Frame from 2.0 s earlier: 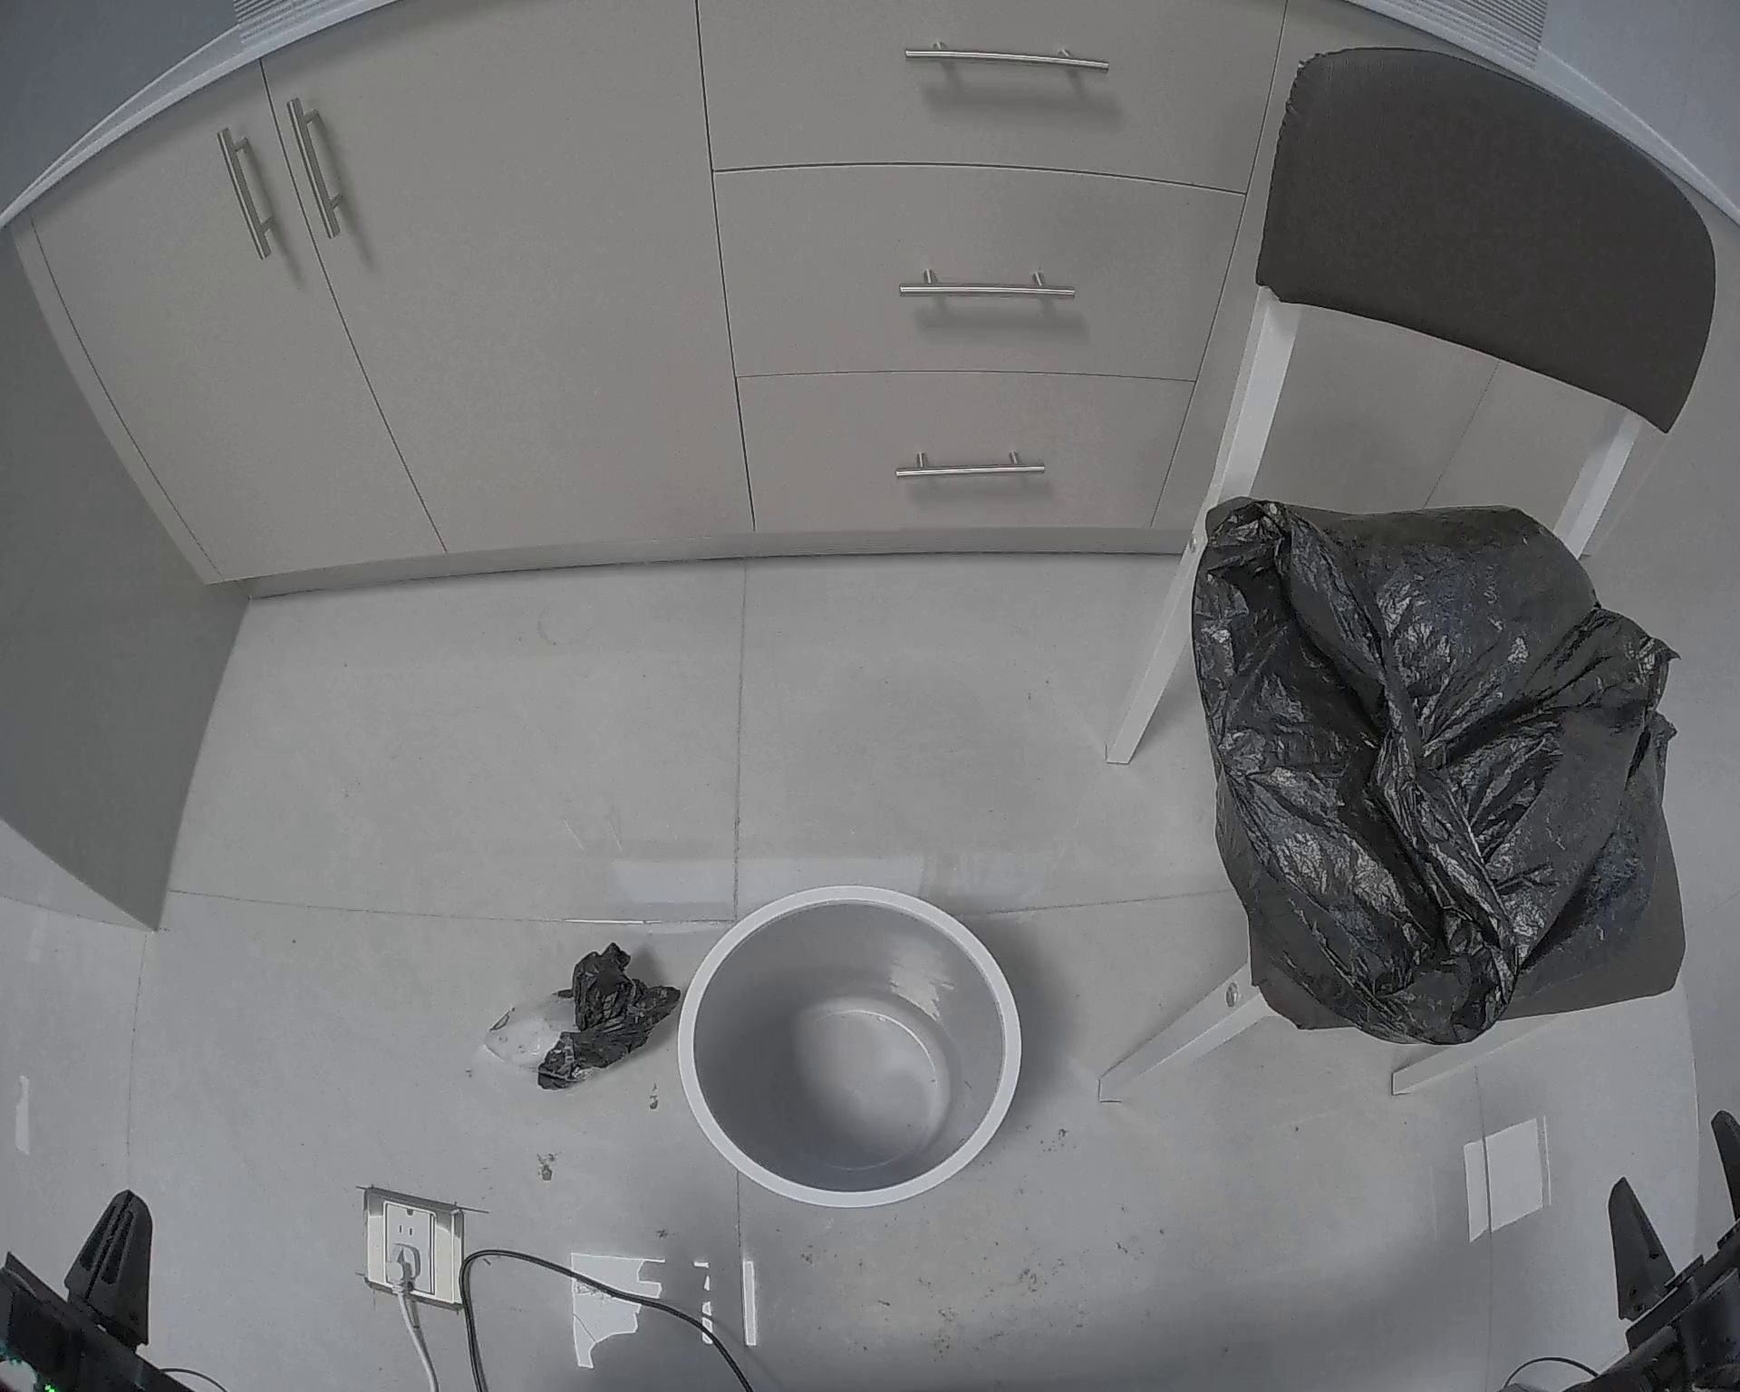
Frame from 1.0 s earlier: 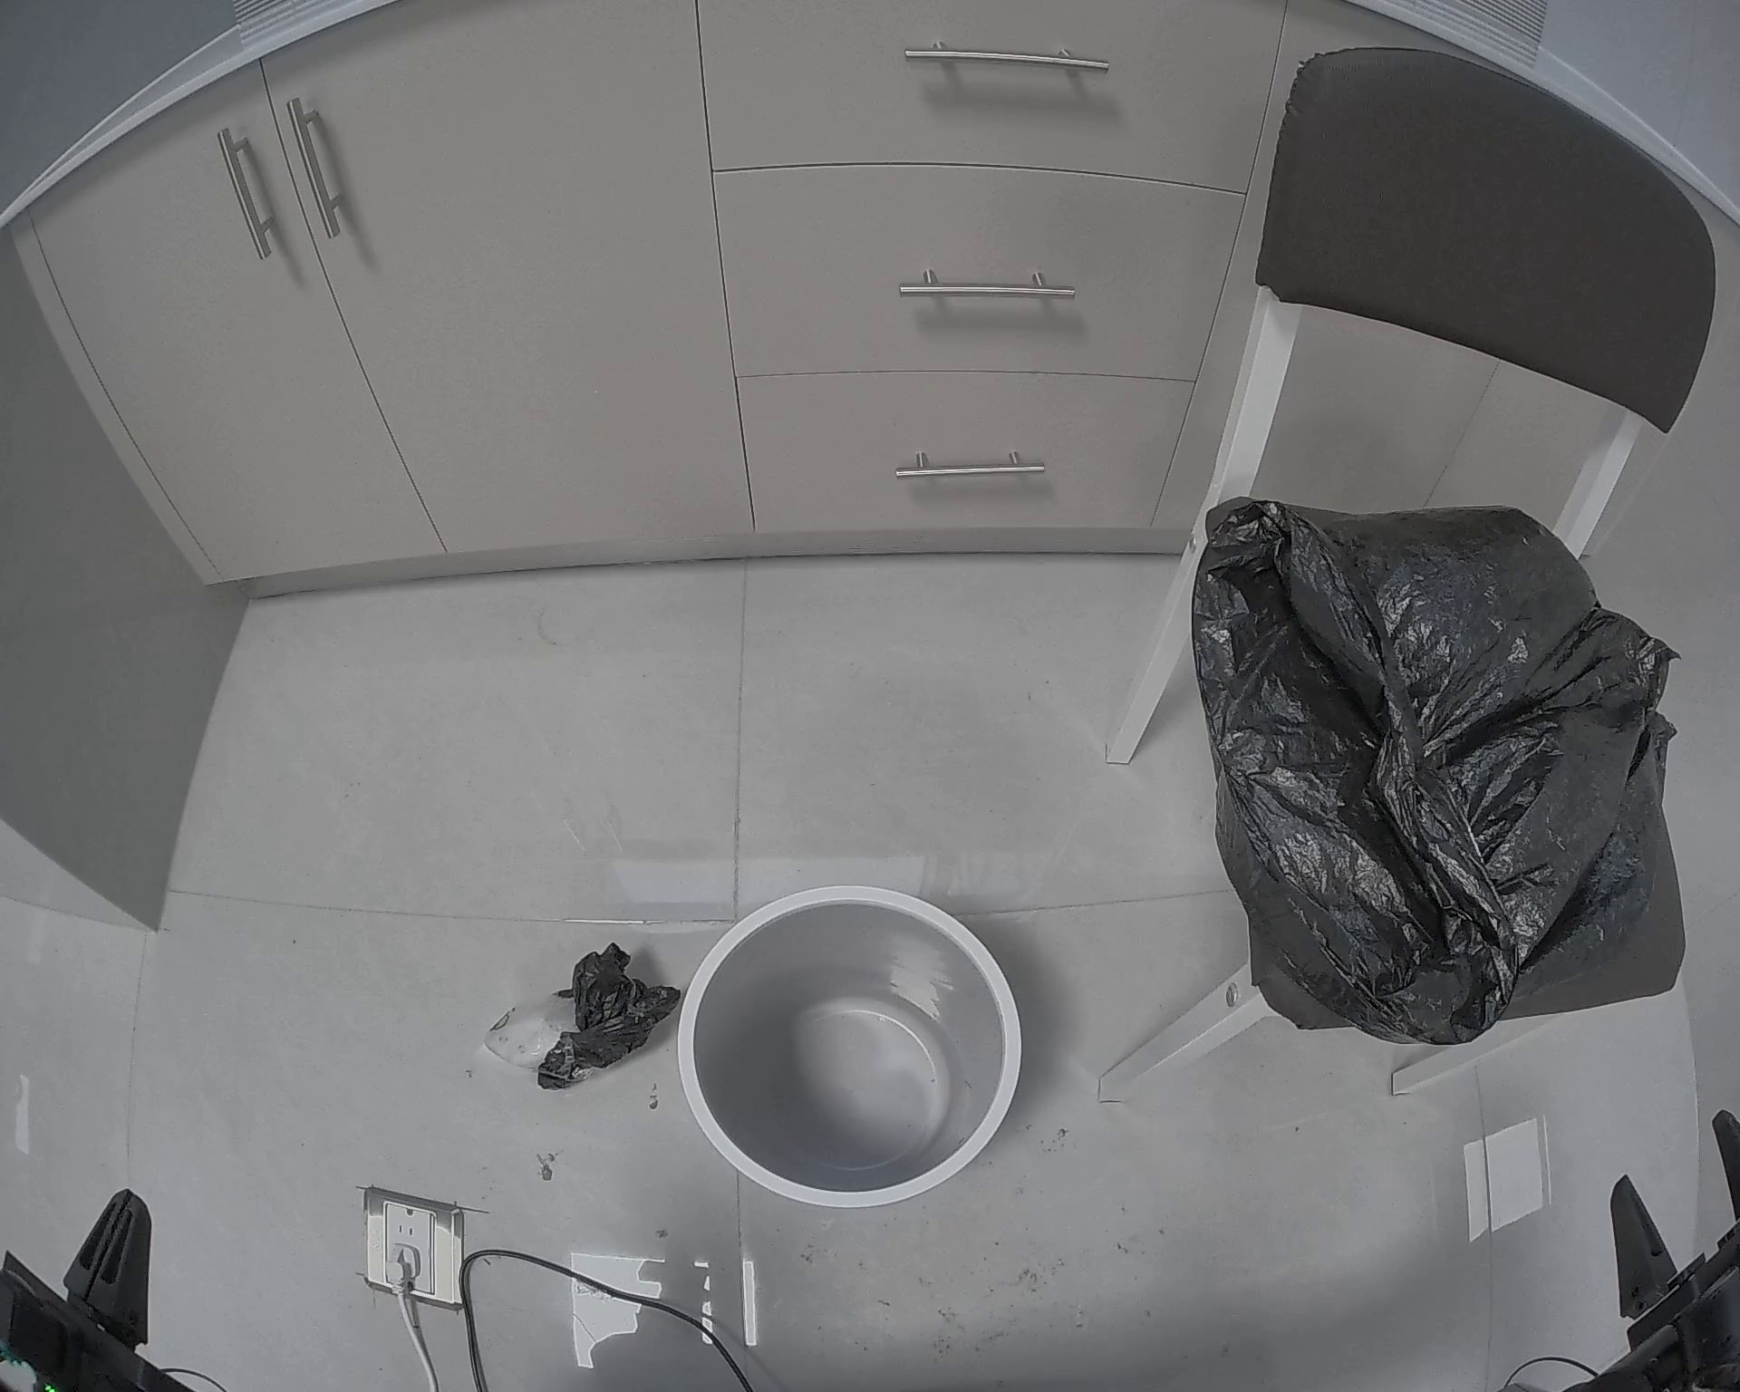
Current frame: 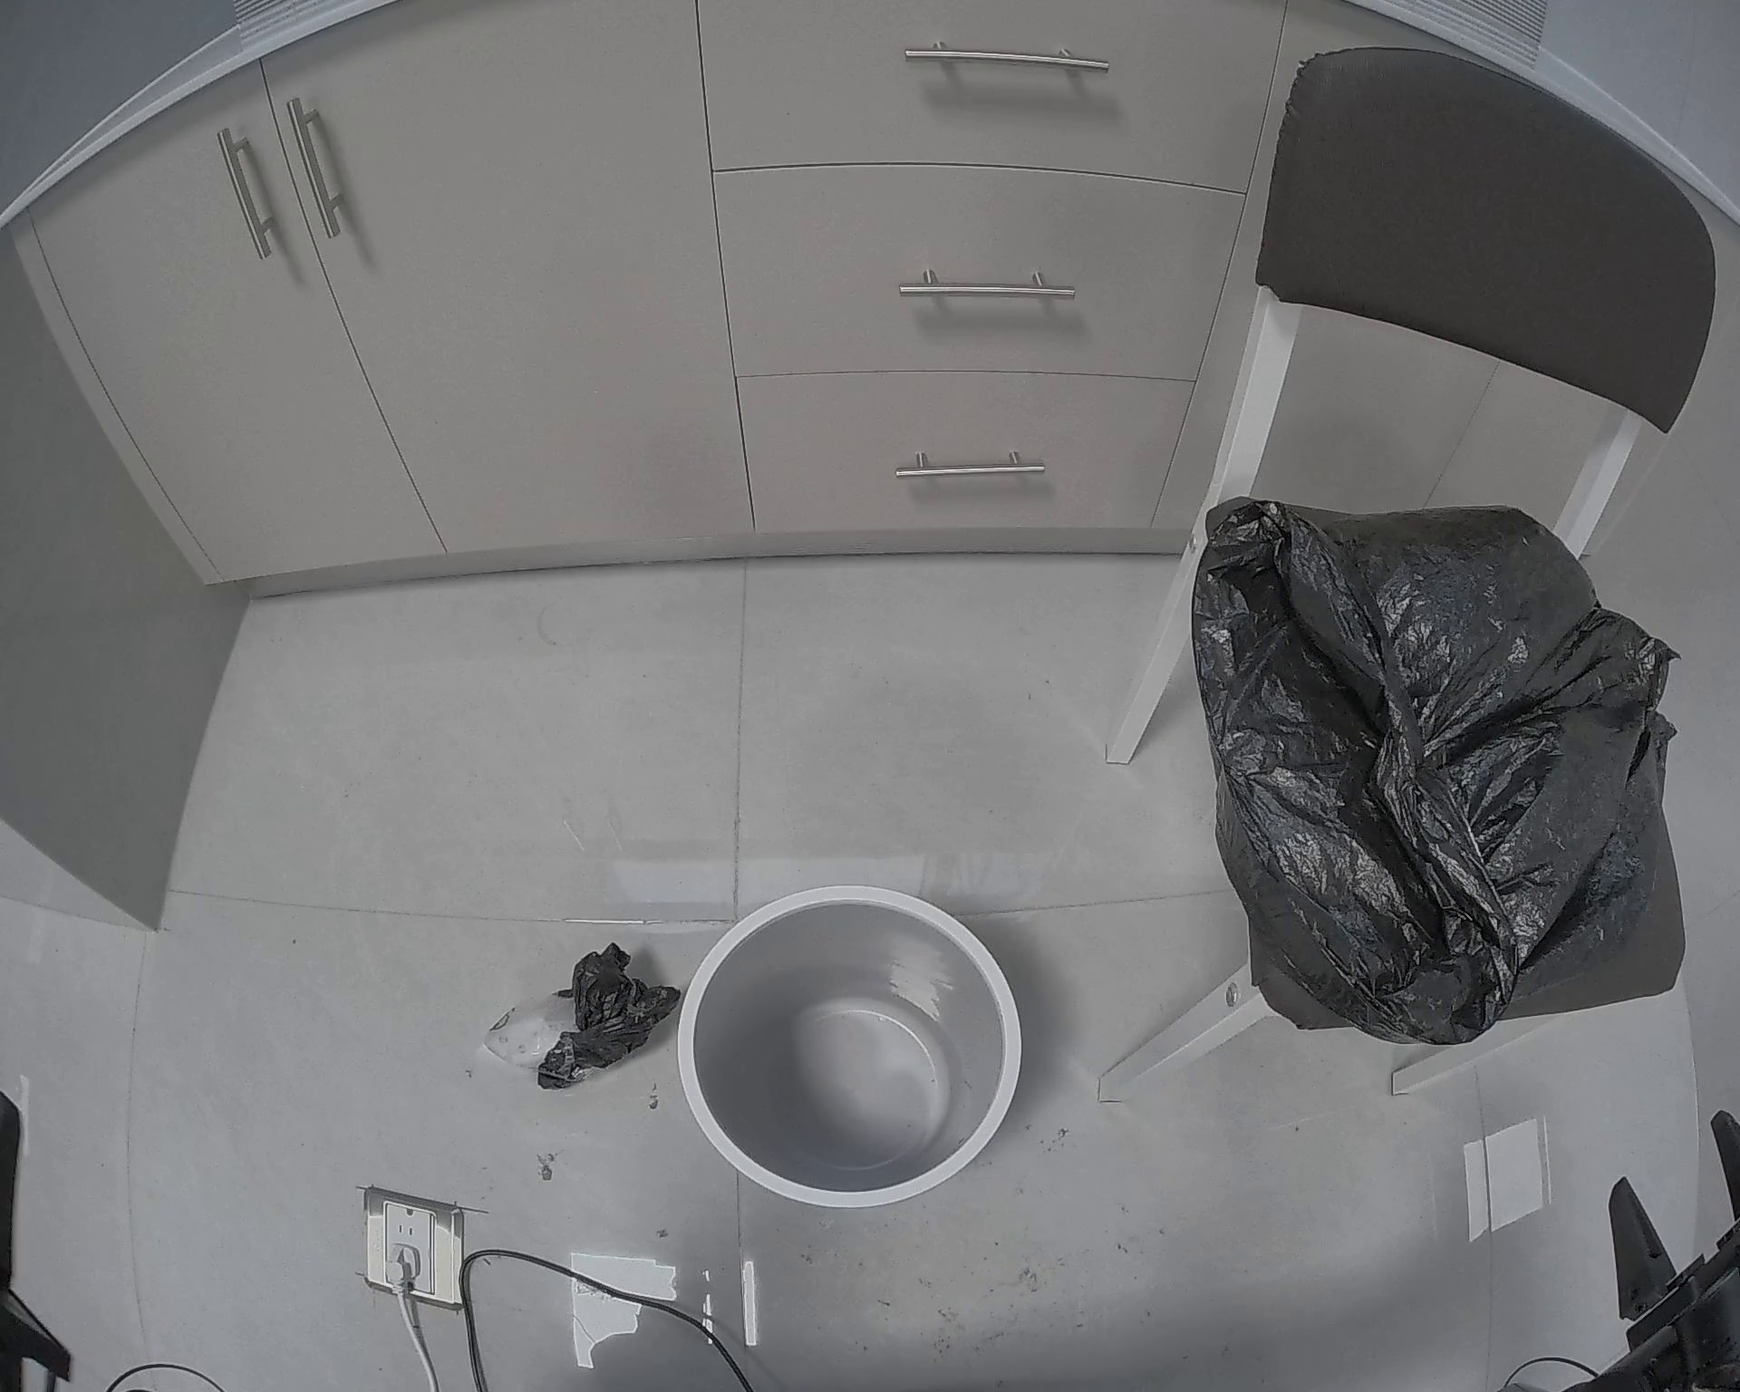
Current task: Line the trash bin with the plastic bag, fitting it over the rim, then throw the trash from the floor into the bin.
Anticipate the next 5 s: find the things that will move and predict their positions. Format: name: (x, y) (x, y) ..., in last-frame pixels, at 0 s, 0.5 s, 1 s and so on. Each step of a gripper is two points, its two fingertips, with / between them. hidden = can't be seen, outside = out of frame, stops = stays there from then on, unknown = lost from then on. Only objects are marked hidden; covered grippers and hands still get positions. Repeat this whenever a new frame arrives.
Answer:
black plastic bag: (1422, 753) (1422, 753) (1422, 753) (1422, 753) (1422, 753) (1422, 753) (1419, 754) (1392, 761) (1339, 773) (1289, 784) (1241, 774)
robot's left gripper: (10, 1102)/(14, 1105) outside outside outside (14, 950)/(18, 951) (37, 954)/(41, 955) (42, 928)/(47, 929) (53, 940)/(57, 941) (83, 950)/(87, 953) (234, 797)/(237, 795) (442, 794)/(519, 769)
robot's right gripper: (1630, 1177)/(1721, 1114) outside outside (1344, 609)/(1480, 639) (1385, 717)/(1518, 730) (1407, 887)/(1531, 883) (1350, 881)/(1475, 881) (1451, 833)/(1458, 834) (1428, 711)/(1433, 714) (1395, 660)/(1396, 665) (1377, 516)/(1378, 524)

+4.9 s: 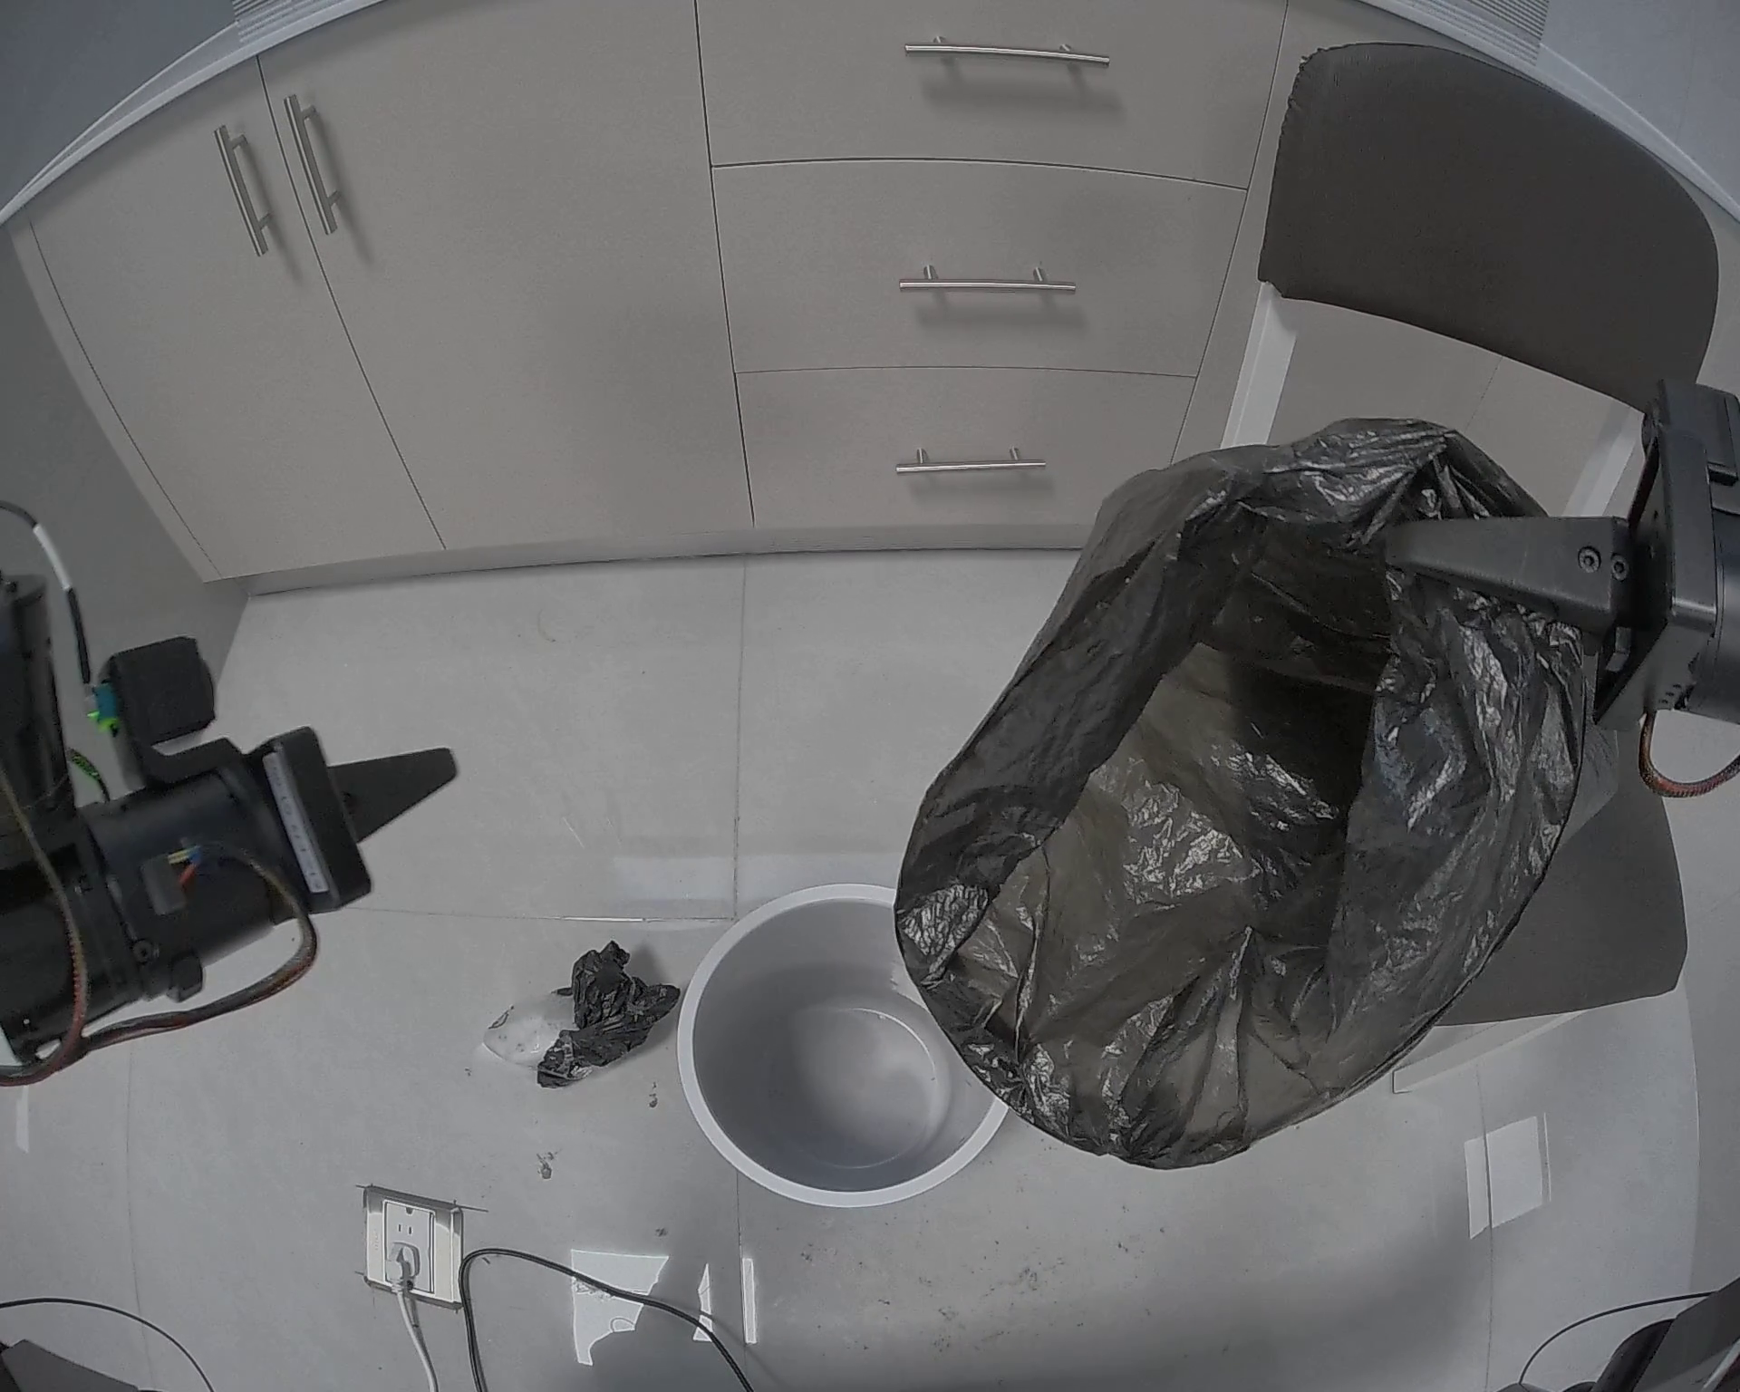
black plastic bag: (1256, 788) (1180, 715) (1147, 676) (1164, 598) (1147, 609) (1123, 642) (1011, 693) (881, 843) (829, 1001) (813, 1025) (739, 1082)
robot's left gripper: (421, 770)/(446, 761) (591, 855)/(720, 839) (681, 820)/(840, 835) (763, 787)/(937, 790) (813, 785)/(993, 782) (888, 781)/(911, 780) (796, 805)/(804, 804) (675, 912)/(680, 906) (689, 957)/(695, 952) (657, 982)/(662, 976) (583, 1073)/(589, 1068)
robot's right gripper: (1399, 534)/(1400, 542) (1273, 448)/(1276, 457) (1198, 391)/(1203, 401) (1224, 292)/(1227, 304) (1217, 285)/(1221, 297) (1208, 298)/(1213, 309) (1151, 414)/(1156, 423) (1007, 630)/(1016, 635) (899, 1027)/(909, 1026) (876, 1082)/(886, 1080) (802, 1199)/(812, 1195)

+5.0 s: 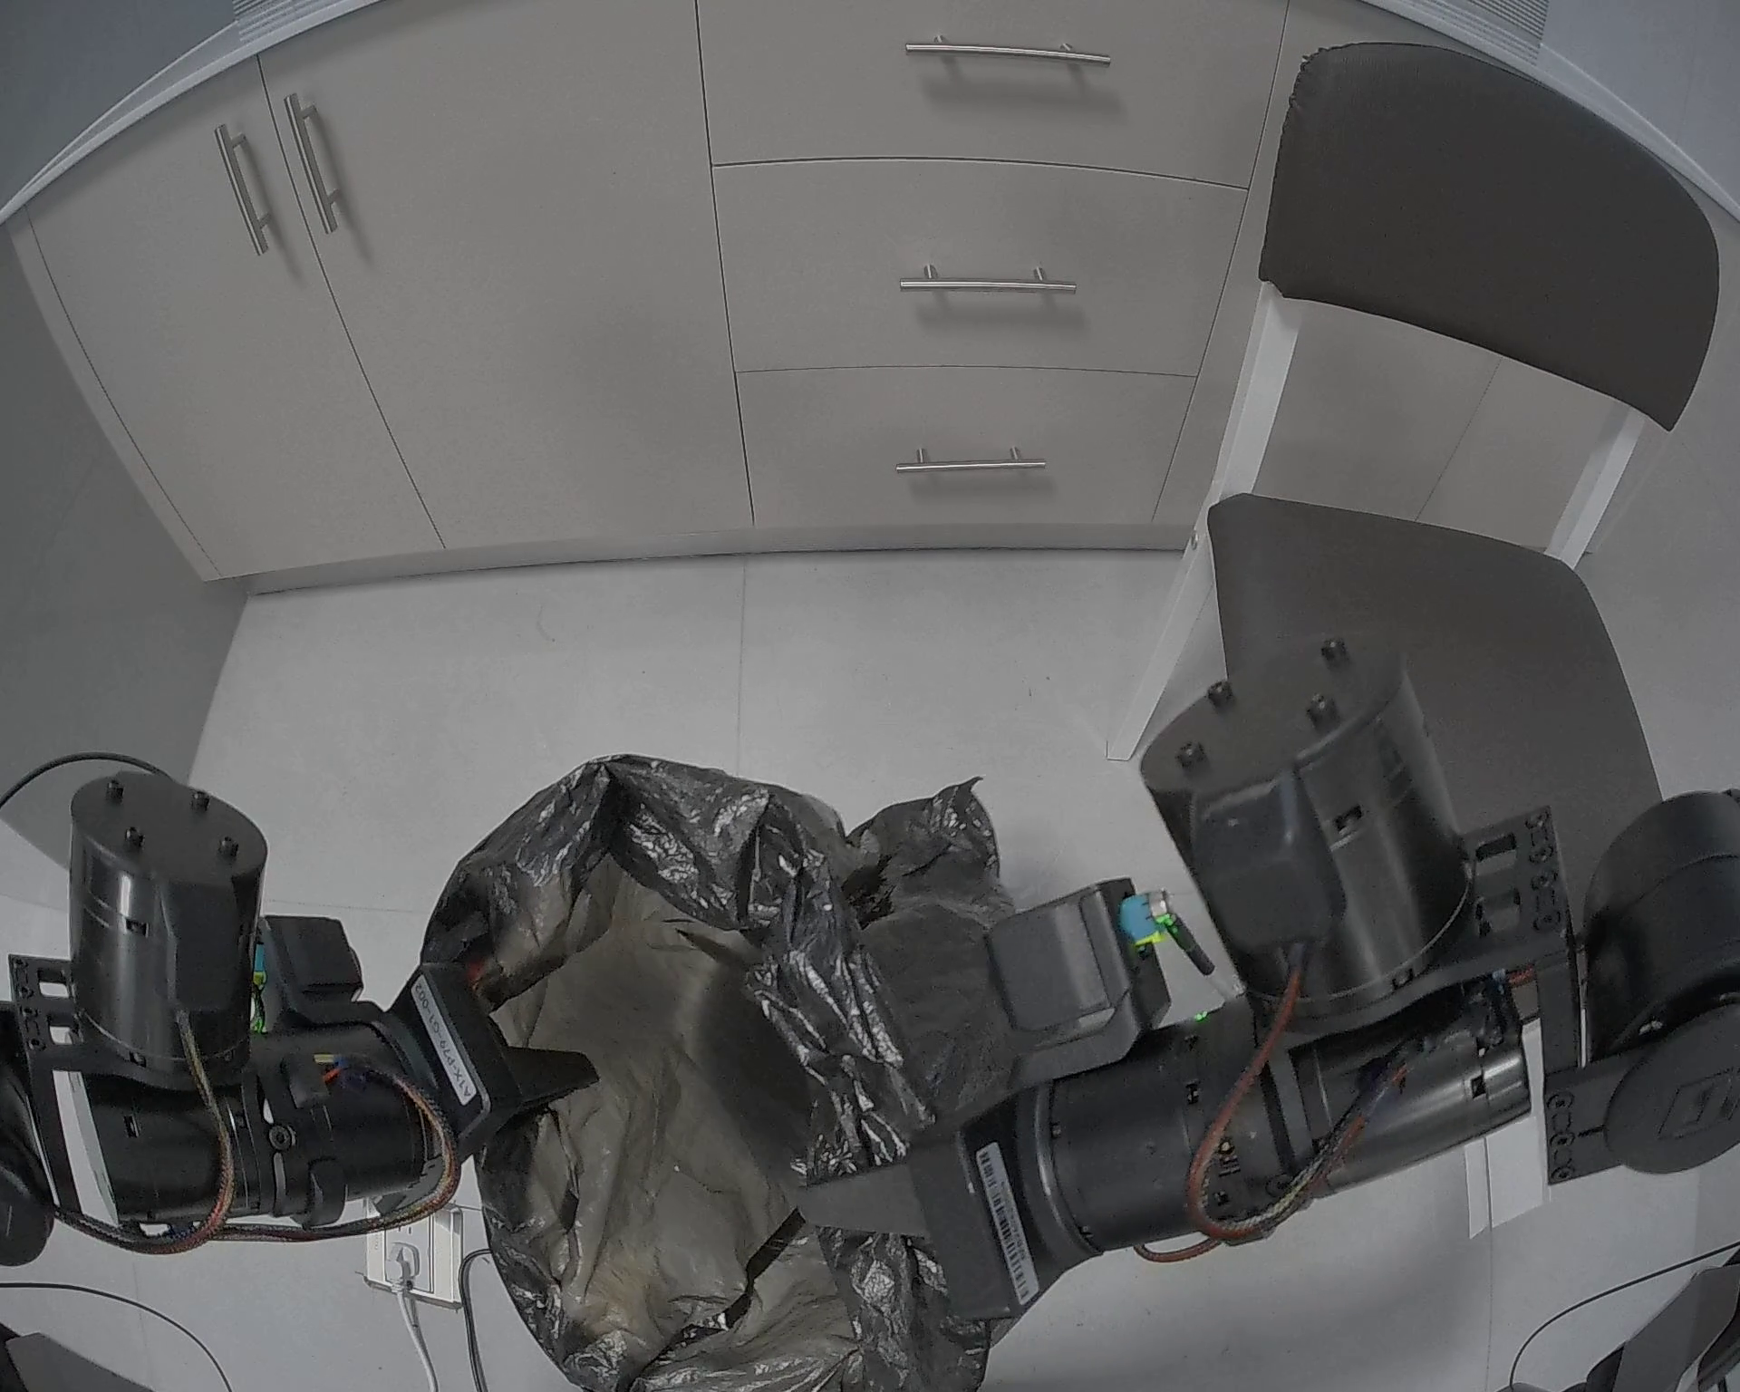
black plastic bag: (739, 1082) (708, 1131) (699, 1143) (744, 1094) (787, 1033) (823, 1001) (836, 1000) stops
robot's left gripper: (583, 1073)/(589, 1068) (559, 1120)/(565, 1116) (543, 1141)/(549, 1137) (588, 1056)/(593, 1053) (655, 957)/(660, 953) (705, 949)/(710, 945) (681, 974)/(686, 971) (647, 942)/(652, 940) (665, 941)/(670, 939) (675, 930)/(681, 928) (689, 930)/(694, 928)
robot's right gripper: (802, 1199)/(812, 1195) (768, 1283)/(777, 1278) (730, 1277)/(739, 1273) (777, 1141)/(786, 1139) (820, 1010)/(829, 1009) (868, 967)/(875, 967) (910, 977)/(918, 977) (983, 973)/(990, 972) (1030, 966)/(1038, 965) (1030, 949)/(1056, 943) (946, 1009)/(1087, 970)

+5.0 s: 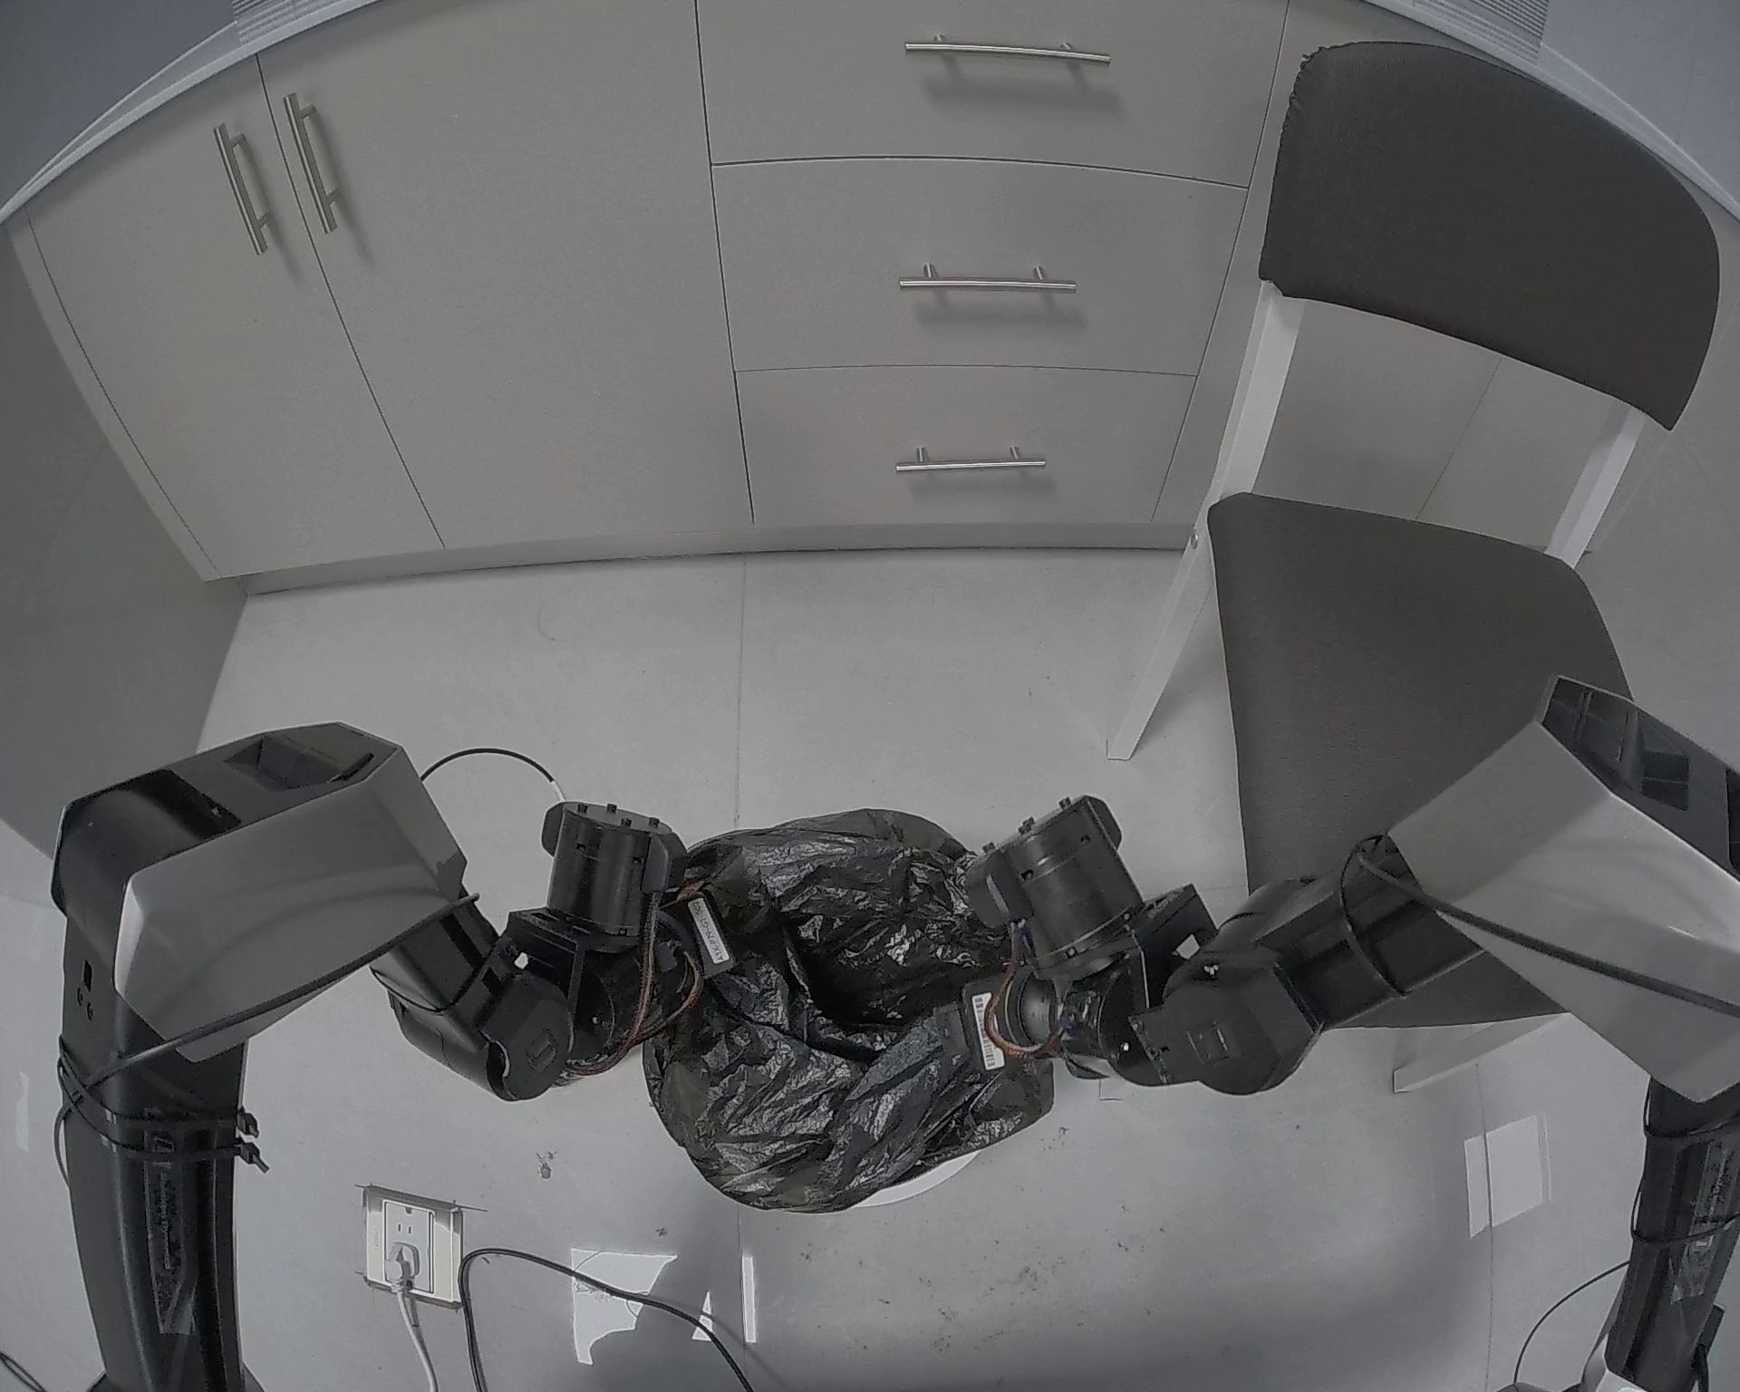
black plastic bag: (848, 1006) (845, 1011) (852, 1018) (856, 1023) (856, 1025) (857, 1024) (858, 1019) (859, 1014) (859, 1014) (865, 1020) (878, 1030)
robot's left gripper: (689, 930)/(694, 928) (690, 922)/(696, 920) (687, 921)/(692, 918) (688, 923)/(693, 920) (689, 927)/(695, 925) (686, 915)/(691, 913) (688, 914)/(693, 912) (634, 936)/(751, 896) (623, 942)/(737, 906) (606, 953)/(716, 918) (610, 976)/(719, 944)
robot's right gripper: (946, 1009)/(1087, 970) (974, 1107)/(1109, 1064) (1018, 1162)/(1150, 1113) (1027, 1155)/(1159, 1108) (954, 1030)/(1103, 983) (874, 956)/(1015, 915) (915, 890)/(1050, 861) (930, 870)/(1059, 848) (935, 879)/(1059, 860) (969, 869)/(1087, 853) (980, 871)/(1096, 852)

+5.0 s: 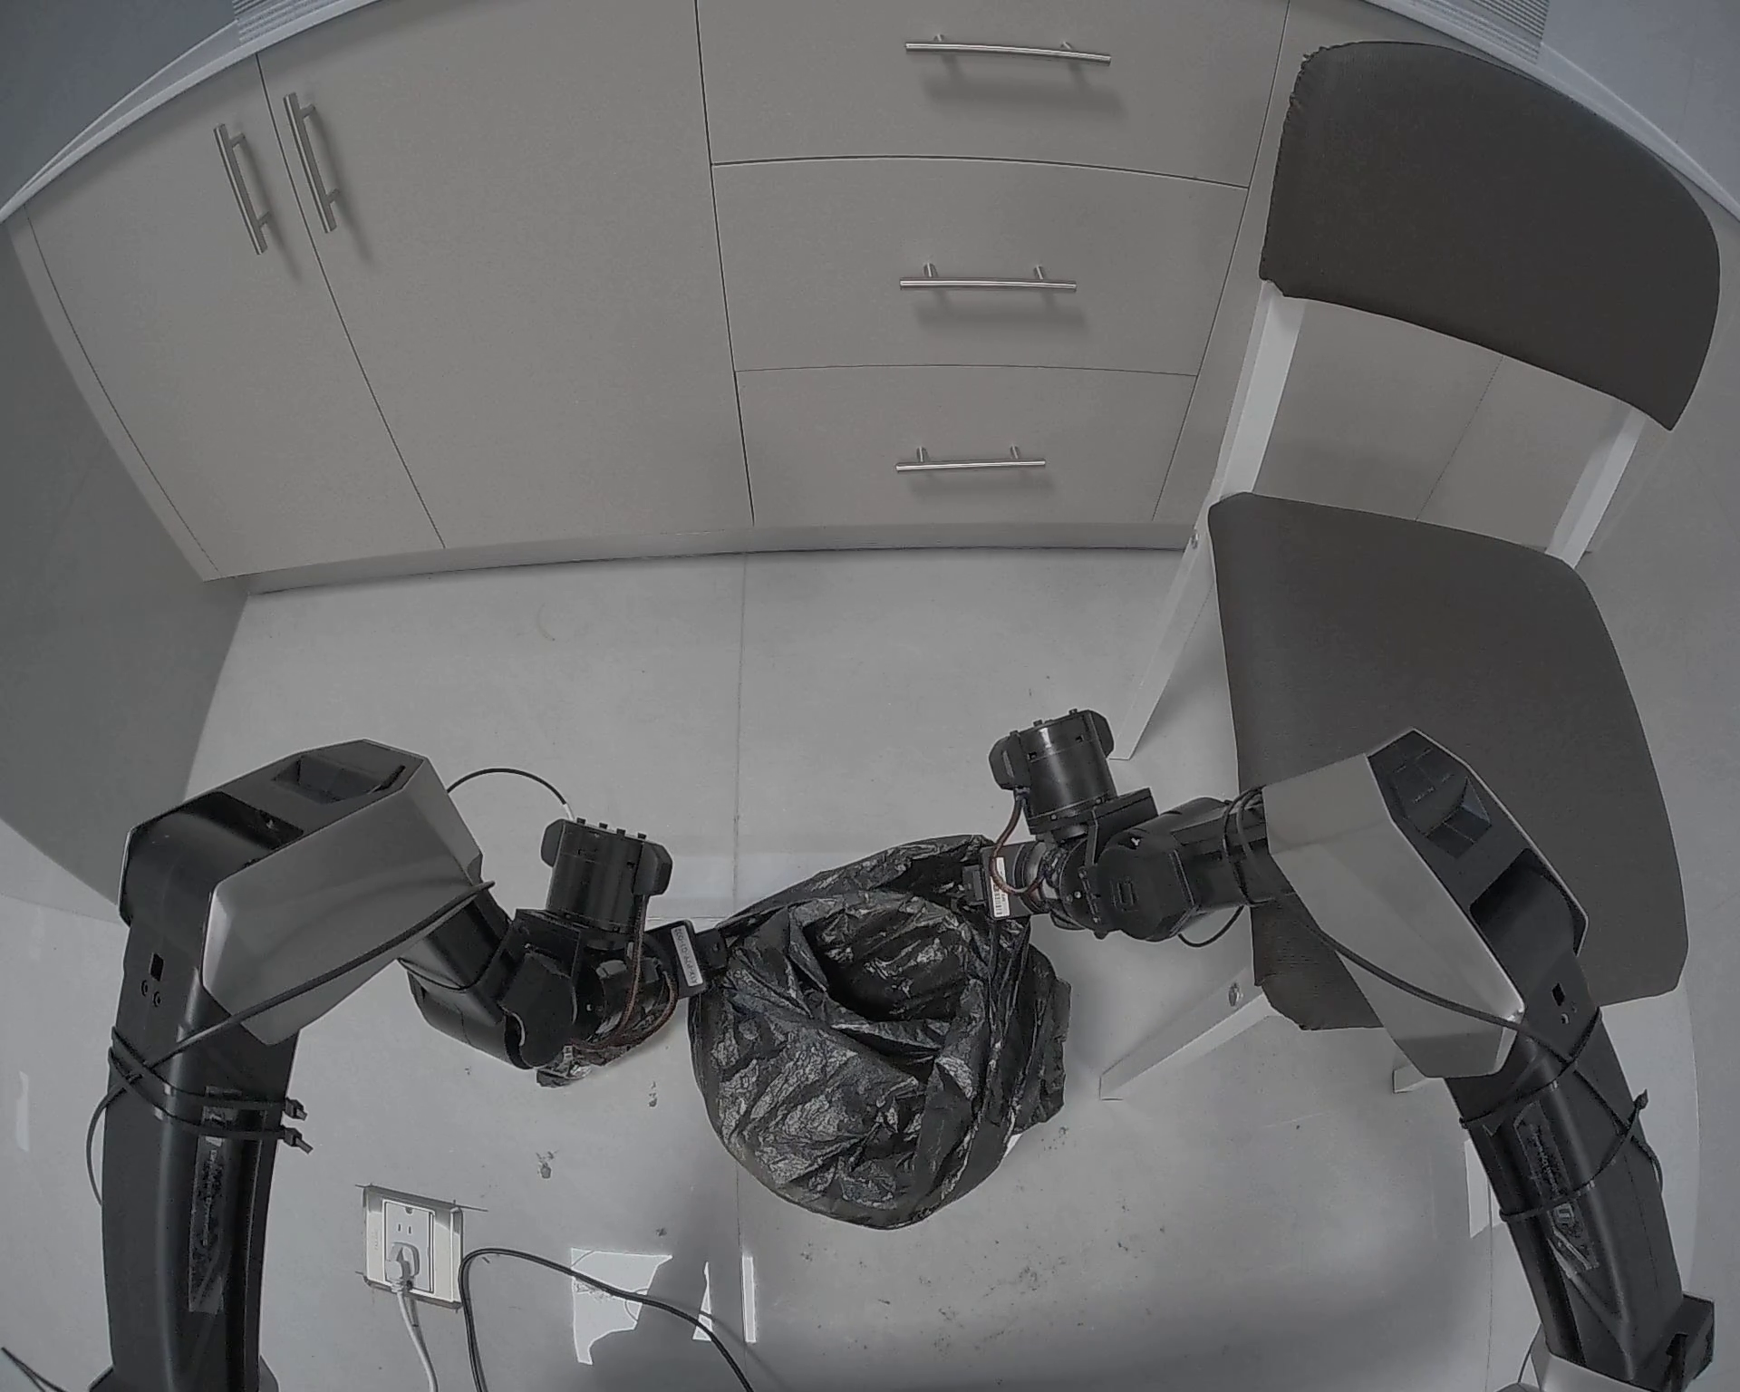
black plastic bag: (878, 1030) (878, 1025) (878, 1028) (878, 1028) (878, 1028) (881, 1033) (869, 1044) (858, 1054) (849, 1057) stops
round gray trash bin: (867, 1055) (867, 1055) (867, 1055) (867, 1055) (867, 1055) (873, 1055) (860, 1062) (848, 1070) (837, 1072) stops
robot's left gripper: (610, 976)/(719, 944) (602, 960)/(714, 921) (622, 919)/(746, 877) (658, 963)/(780, 931) (689, 987)/(812, 962) (679, 990)/(801, 983) (674, 1003)/(794, 996) (670, 997)/(790, 987) (667, 979)/(790, 965) (651, 942)/(777, 921) (528, 850)/(633, 811)
robot's right gripper: (980, 871)/(1096, 852) (962, 866)/(1081, 845) (924, 885)/(1055, 852) (973, 978)/(1110, 954) (1023, 964)/(1160, 939) (1049, 973)/(1179, 945) (1062, 970)/(1186, 945) (1077, 963)/(1195, 944) (967, 937)/(1096, 943) (927, 882)/(1067, 904) (883, 875)/(1036, 892)

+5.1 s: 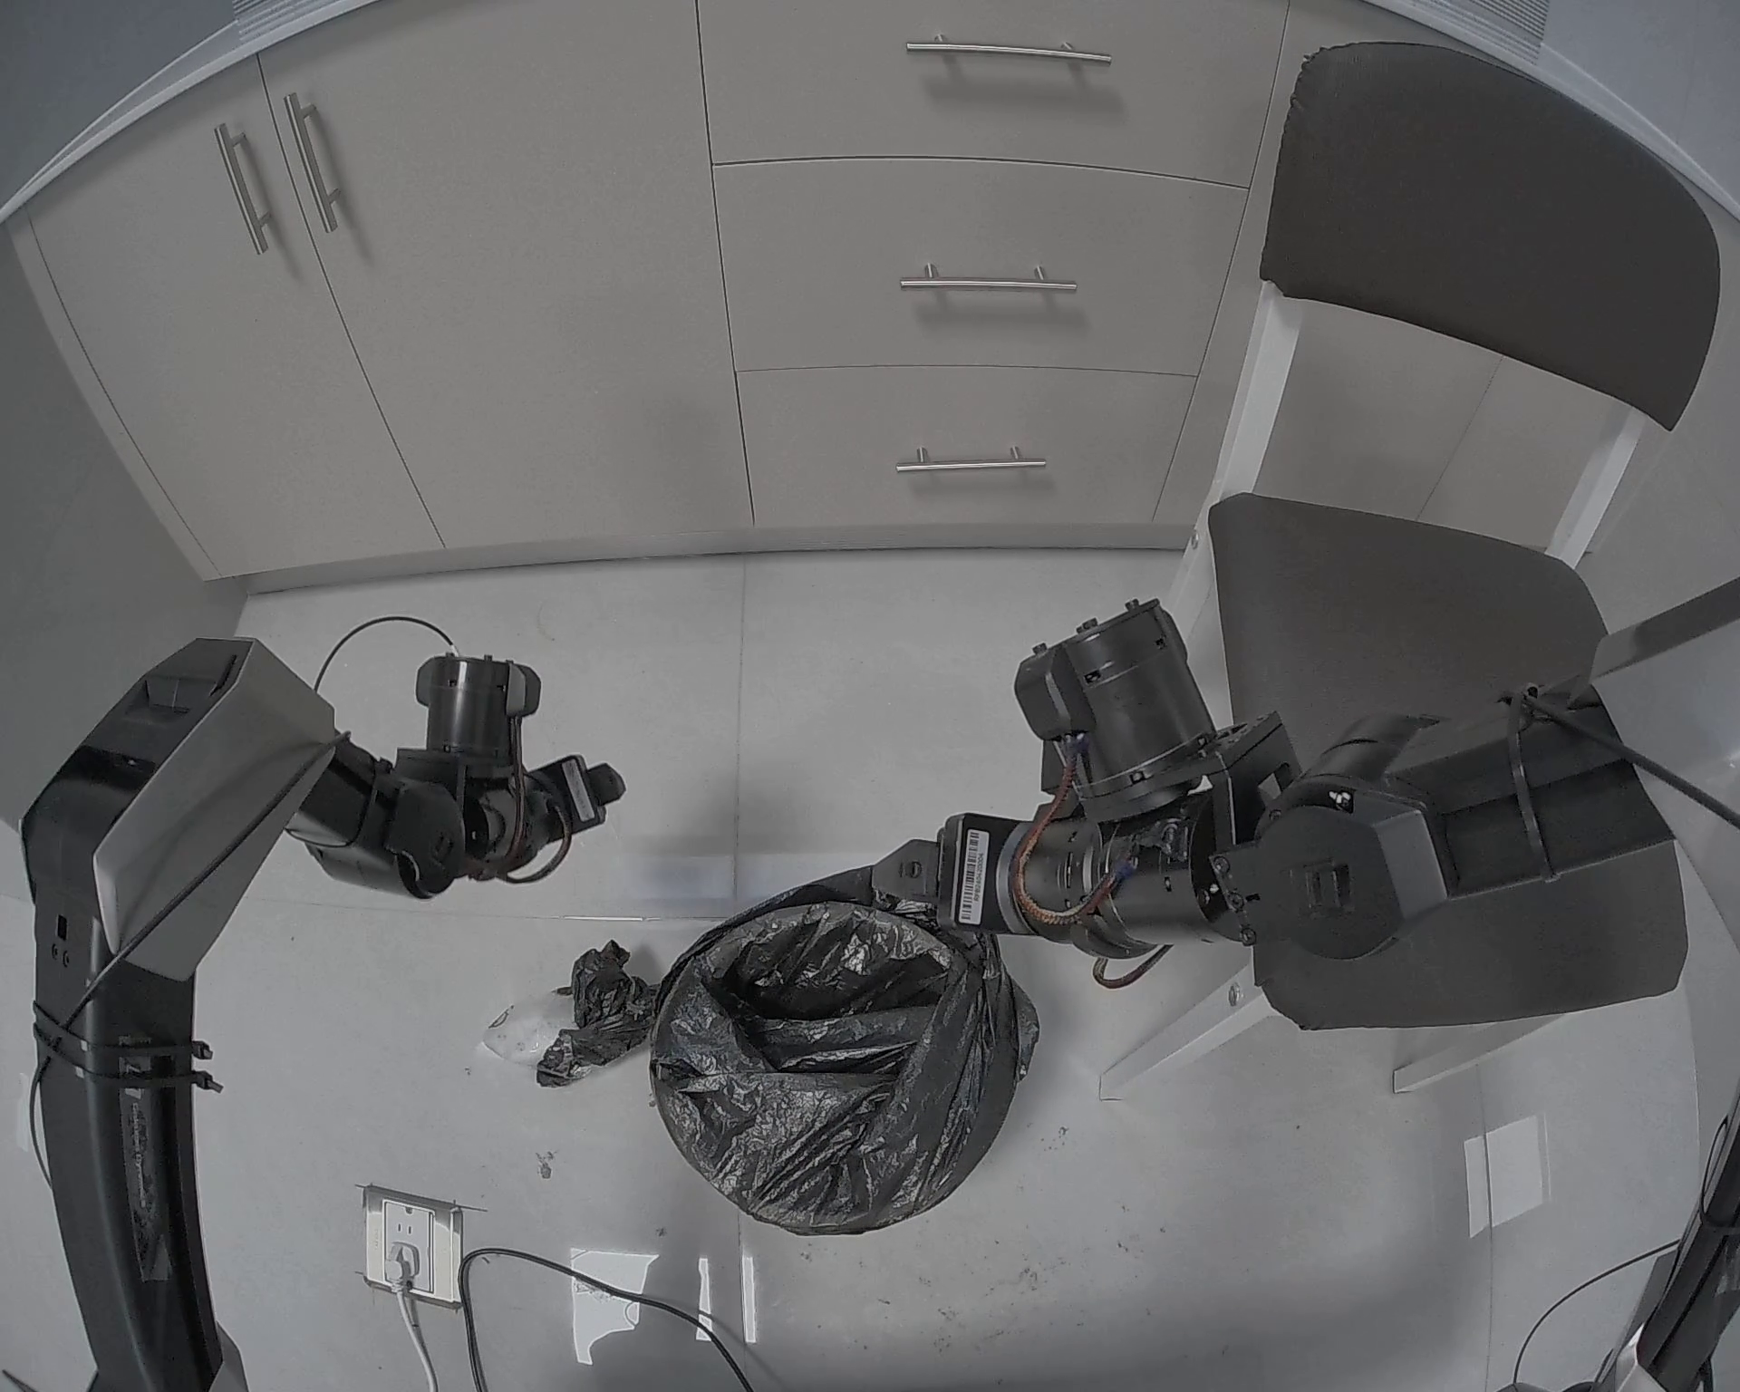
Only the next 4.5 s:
crumpled black and white trash: (584, 1020) (584, 1020) (579, 1089) (571, 1130) (575, 1075) (586, 967) (632, 901) (813, 1003) (843, 1028) (851, 1022)
robot's left gripper: (513, 824)/(616, 783) (480, 949)/(572, 915) (489, 1153)/(578, 1129) (521, 1151)/(552, 1143) (508, 1173)/(518, 1171) (479, 1016)/(490, 1012) (576, 919)/(591, 915) (753, 992)/(770, 991) (765, 1025)/(818, 1024) (708, 1026)/(865, 1021)
robot's right gripper: (885, 872)/(1039, 890) (901, 852)/(1049, 875) (914, 839)/(1057, 864) (914, 840)/(1057, 866) (916, 835)/(1059, 861) (940, 806)/(1088, 836) (978, 766)/(1128, 804) (1048, 729)/(1188, 778) (1066, 707)/(1202, 760) (1066, 710)/(1203, 762)

